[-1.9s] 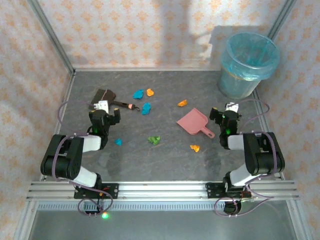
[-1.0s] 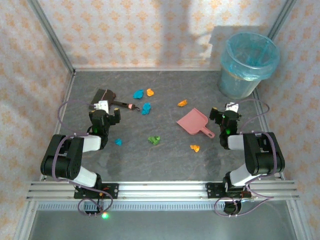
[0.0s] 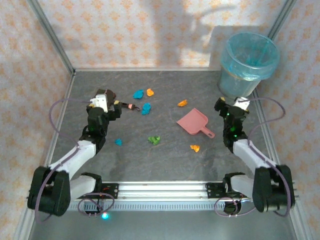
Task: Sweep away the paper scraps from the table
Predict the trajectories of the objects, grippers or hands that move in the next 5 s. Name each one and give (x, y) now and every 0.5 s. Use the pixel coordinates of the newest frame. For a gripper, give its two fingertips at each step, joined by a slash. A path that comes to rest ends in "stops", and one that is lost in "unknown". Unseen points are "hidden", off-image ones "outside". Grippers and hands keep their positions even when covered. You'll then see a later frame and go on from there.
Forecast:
brown hand brush: (110, 100) (110, 100) (110, 100) (110, 100) (110, 100) (110, 100) (110, 100) (110, 101) (110, 101) (112, 97) (136, 99)
robot's left gripper: (96, 103)/(115, 102) (94, 108)/(108, 97) (107, 110)/(120, 99) (113, 117)/(124, 105) (117, 119)/(126, 107) (120, 115)/(128, 103) (119, 112)/(125, 104) (121, 109)/(124, 105) (122, 108)/(124, 106) (119, 109)/(121, 107) (139, 112)/(142, 111)
robot's right gripper: (223, 99)/(240, 107) (217, 93)/(229, 102) (200, 121)/(213, 126) (182, 115)/(195, 116) (176, 115)/(189, 115) (177, 115)/(190, 115) (176, 114)/(189, 115) (175, 115)/(188, 116) (174, 116)/(187, 117) (173, 113)/(185, 116) (165, 102)/(171, 107)

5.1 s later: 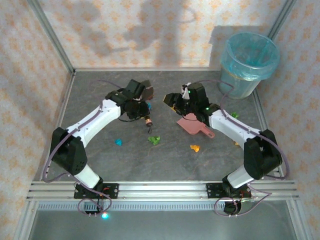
brown hand brush: (142, 100) (156, 103) (161, 104) (163, 103) (165, 101) (170, 99) (178, 101) (185, 106) (186, 107) stops
robot's left gripper: (144, 114)/(147, 113) (156, 121)/(158, 121) (159, 121)/(161, 121) (162, 121)/(164, 121) (164, 120)/(165, 119) (160, 119)/(172, 116) (158, 122)/(172, 125) (166, 115)/(178, 118) (170, 114)/(180, 116) stops
robot's right gripper: (164, 101)/(169, 105) (164, 100)/(168, 104) (166, 101)/(171, 105) (170, 102)/(172, 104) (172, 100)/(173, 101) (178, 98)/(178, 99) (187, 100)/(187, 102) (193, 106)/(193, 108) (196, 108)/(196, 110) stops

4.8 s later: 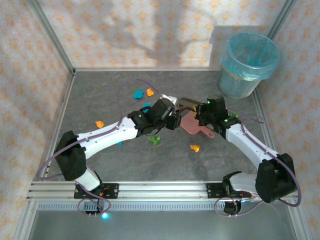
brown hand brush: (187, 108) (187, 108) (182, 106) (164, 99) (135, 100) (127, 114) (124, 115) (120, 113) (117, 111) stops
robot's left gripper: (171, 116)/(178, 118) (172, 115)/(178, 117) (172, 113)/(177, 115) (152, 108)/(157, 108) (119, 113)/(124, 113) (112, 126)/(118, 127) (109, 127)/(115, 127) (108, 126)/(114, 126) (105, 126)/(111, 126) stops
robot's right gripper: (195, 109)/(195, 111) (195, 109)/(195, 111) (195, 107)/(195, 109) (202, 103)/(208, 116) (204, 124)/(220, 128) (203, 135)/(218, 135) (203, 136)/(216, 135) (200, 135)/(210, 134) (194, 135)/(207, 136) (197, 134)/(209, 137) (197, 134)/(208, 137)

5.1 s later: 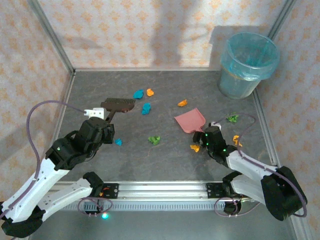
brown hand brush: (116, 110) (116, 110) (116, 110) (116, 110) (116, 110) (115, 110) (112, 109) (98, 106) (93, 102) (124, 91) (164, 85)
pink dustpan: (191, 122) (191, 122) (191, 122) (193, 122) (196, 121) (196, 120) (191, 119) (179, 119) (173, 113) (181, 109) (189, 119)
robot's left gripper: (104, 125)/(110, 125) (104, 125)/(110, 125) (105, 126)/(111, 126) (105, 126)/(111, 126) (105, 126)/(111, 126) (104, 126)/(110, 126) (101, 125)/(107, 125) (89, 125)/(95, 124) (85, 124)/(92, 122) (113, 101)/(119, 101) (155, 88)/(161, 88)
robot's right gripper: (197, 135)/(208, 138) (196, 133)/(205, 135) (195, 135)/(203, 136) (195, 135)/(201, 135) (196, 135)/(200, 136) (198, 134)/(202, 134) (195, 134)/(199, 134) (184, 134)/(187, 134) (183, 130)/(186, 130) (189, 120)/(193, 119) (195, 134)/(198, 133)

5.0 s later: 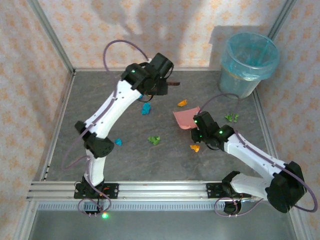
brown hand brush: (164, 85) (177, 91) (181, 97) (182, 100) (183, 104) (163, 94) (153, 81) (155, 82) (155, 82) (154, 87) (157, 90)
pink dustpan: (189, 119) (191, 122) (190, 119) (190, 118) (190, 118) (184, 118) (176, 109) (170, 109) stops
orange paper scrap: (182, 103) (182, 103) (182, 103) (183, 108) (183, 114) (177, 116) (168, 109) (162, 107) stops
robot's left gripper: (155, 88)/(161, 88) (169, 94)/(174, 94) (173, 98)/(178, 98) (176, 102)/(181, 102) (172, 107)/(177, 106) (157, 99)/(162, 98) (143, 83)/(148, 81) (150, 84)/(154, 82) (150, 84)/(154, 82) (149, 92)/(154, 90) (154, 98)/(158, 95)
robot's right gripper: (195, 133)/(198, 133) (197, 134)/(200, 134) (195, 131)/(198, 131) (193, 130)/(197, 130) (194, 129)/(197, 129) (191, 130)/(194, 130) (183, 125)/(186, 124) (178, 120)/(181, 119) stops

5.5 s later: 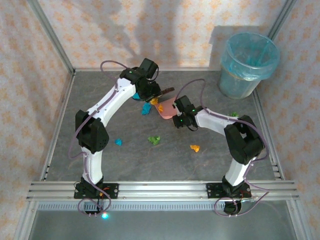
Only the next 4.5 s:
brown hand brush: (160, 93) (155, 93) (153, 94) (158, 95) (163, 98) (164, 93) (166, 91) (166, 96) (164, 93) (146, 93)
pink dustpan: (169, 110) (170, 110) (170, 110) (170, 110) (173, 109) (173, 109) (174, 109) (174, 109) (175, 108) (177, 103)
orange paper scrap: (161, 108) (161, 109) (162, 109) (162, 109) (166, 110) (167, 111) (168, 111) (168, 111) (171, 111) (173, 108)
orange paper scrap: (154, 101) (154, 101) (154, 101) (158, 102) (166, 104) (167, 104) (168, 104) (169, 105) (171, 105) (173, 102)
robot's left gripper: (154, 98)/(158, 96) (147, 96)/(151, 94) (147, 98)/(152, 96) (151, 99)/(156, 96) (156, 102)/(160, 100) (155, 99)/(160, 97) (159, 95)/(163, 93) (160, 101)/(165, 99) (158, 103)/(162, 100) (138, 95)/(143, 93)
robot's right gripper: (177, 122)/(180, 121) (178, 122)/(181, 121) (178, 123)/(181, 122) (178, 123)/(181, 122) (180, 122)/(183, 121) (181, 122)/(184, 121) (181, 122)/(184, 121) (181, 122)/(184, 121) (182, 122)/(185, 122) (183, 118)/(186, 117)

